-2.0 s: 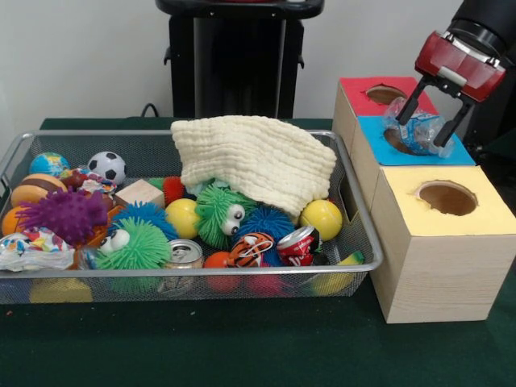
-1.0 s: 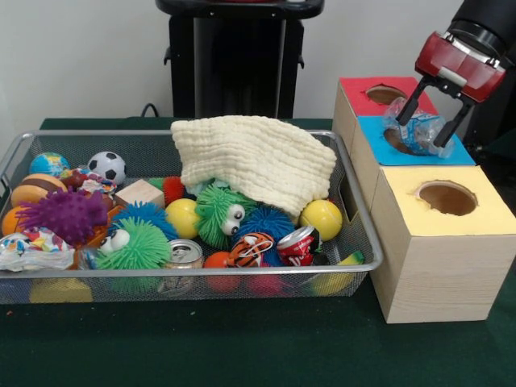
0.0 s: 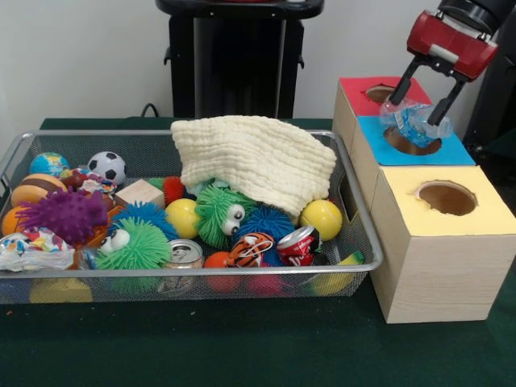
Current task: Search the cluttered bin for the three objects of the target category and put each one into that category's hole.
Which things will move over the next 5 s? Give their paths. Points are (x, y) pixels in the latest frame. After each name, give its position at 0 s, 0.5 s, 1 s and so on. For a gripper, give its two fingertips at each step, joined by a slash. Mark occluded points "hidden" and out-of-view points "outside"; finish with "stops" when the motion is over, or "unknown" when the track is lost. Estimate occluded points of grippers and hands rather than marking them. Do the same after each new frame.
crushed clear plastic bottle: (415, 122) (415, 120) (414, 120) (414, 120) (413, 124) (412, 137) hidden hidden hidden hidden hidden
gripper: (425, 119)/(397, 103) (423, 114)/(394, 99) (423, 115)/(395, 99) (423, 115)/(395, 99) (417, 114)/(389, 99) (395, 114)/(368, 98) (379, 119)/(354, 103) (349, 120)/(325, 105) (249, 95)/(224, 81) (176, 83)/(149, 71) (244, 110)/(214, 102)

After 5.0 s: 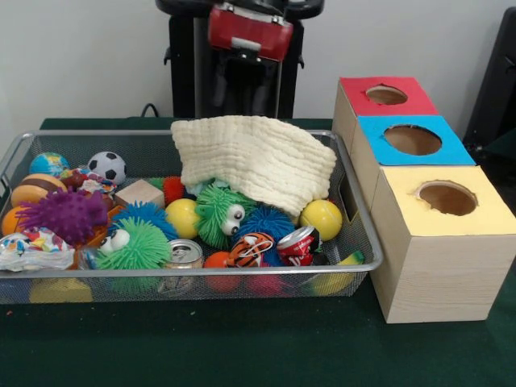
gripper: (244, 110)/(214, 102) (270, 147)/(239, 141) (237, 161)/(207, 156) (234, 165)/(202, 163) (216, 180)/(183, 179) (128, 200)/(94, 199) (83, 199)/(51, 197) (189, 221)/(155, 222) (204, 229)/(170, 232) (140, 227)/(107, 227) (148, 240)/(116, 240)

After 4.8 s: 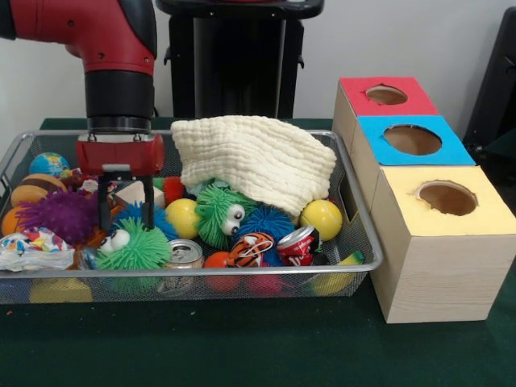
crushed clear plastic bottle: (90, 260) (94, 262) (89, 260) (84, 258) (85, 258) (83, 258) (80, 258) (77, 258) (74, 260) (81, 259) (85, 259)
green spiky ball with eyes: (134, 253) (141, 262) (136, 264) (132, 264) (133, 264) (131, 263) (129, 262) (127, 261) (119, 258) (128, 261) (134, 264)
crushed gold soda can: (181, 265) (192, 262) (189, 260) stops
gripper: (138, 231)/(106, 231) (158, 252)/(127, 253) (140, 261)/(110, 262) (141, 264)/(111, 265) (147, 265)/(117, 266) (140, 260)/(109, 261) (134, 256)/(103, 256) (132, 253)/(100, 252) (114, 245)/(80, 244) (89, 238)/(54, 235) (73, 241)/(37, 237)

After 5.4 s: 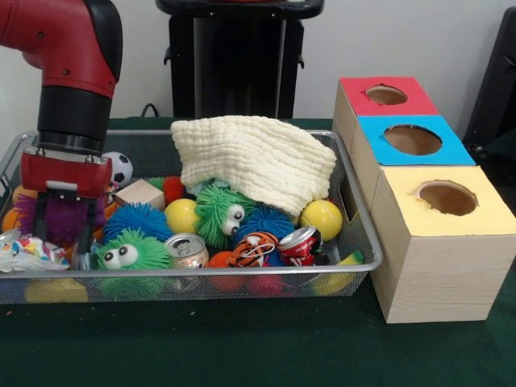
crushed clear plastic bottle: (85, 260) (83, 260) (87, 260) (91, 260) (95, 252) (103, 216) (126, 164) (168, 140) (196, 125) (211, 113) (225, 94)
green spiky ball with eyes: (134, 264) (135, 264) (137, 264) (139, 264) (139, 263) (137, 261) (135, 260) (138, 257) (140, 252) (141, 247) (144, 239)
gripper: (73, 252)/(39, 249) (81, 259)/(46, 256) (92, 269)/(59, 267) (98, 276)/(71, 275) (91, 276)/(77, 275) (99, 238)/(86, 236) (111, 175)/(98, 172) (162, 151)/(149, 149) (193, 138)/(180, 135) (201, 126)/(189, 123) (215, 105)/(202, 101)

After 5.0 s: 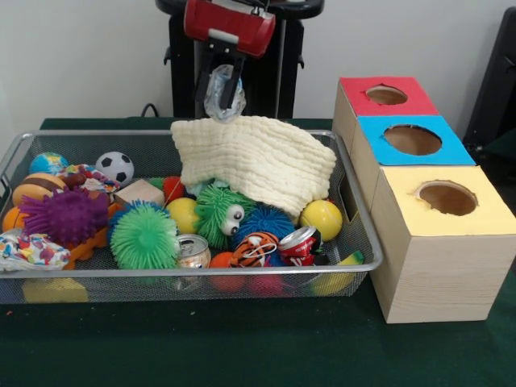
crushed clear plastic bottle: (225, 94) (249, 66) (254, 52) (256, 41) (269, 37) (293, 46) (310, 51) (318, 38) (331, 36) (359, 57) (378, 77)
green spiky ball with eyes: (144, 239) (164, 223) (154, 245) (143, 264) stops
crushed gold soda can: (190, 259) (199, 250) stops
gripper: (215, 105)/(202, 101) (242, 76)/(229, 72) (243, 60)/(230, 55) (243, 50)/(231, 45) (254, 43)/(242, 38) (283, 55)/(271, 50) (304, 68)/(293, 62) (307, 48)/(296, 42) (316, 40)/(305, 33) (352, 69)/(341, 63) (370, 88)/(359, 81)

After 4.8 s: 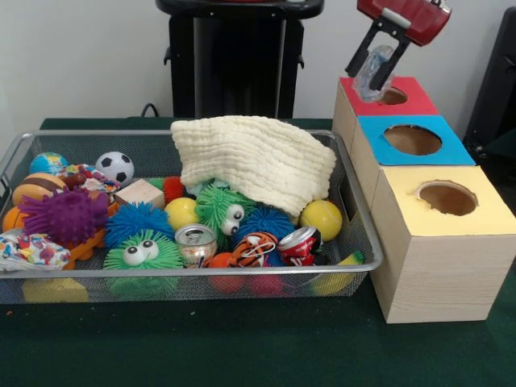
crushed clear plastic bottle: (374, 73) (384, 81) (385, 77) (398, 85) (415, 102) (425, 120) (438, 135) (445, 134) (449, 130) (435, 129) (422, 127)
gripper: (365, 83)/(354, 76) (375, 90)/(364, 83) (375, 83)/(363, 75) (391, 92)/(379, 84) (406, 108)/(395, 101) (419, 128)/(407, 121) (432, 142)/(419, 135) (438, 140)/(425, 134) (442, 136)/(429, 130) (428, 134)/(416, 128) (409, 132)/(397, 126)

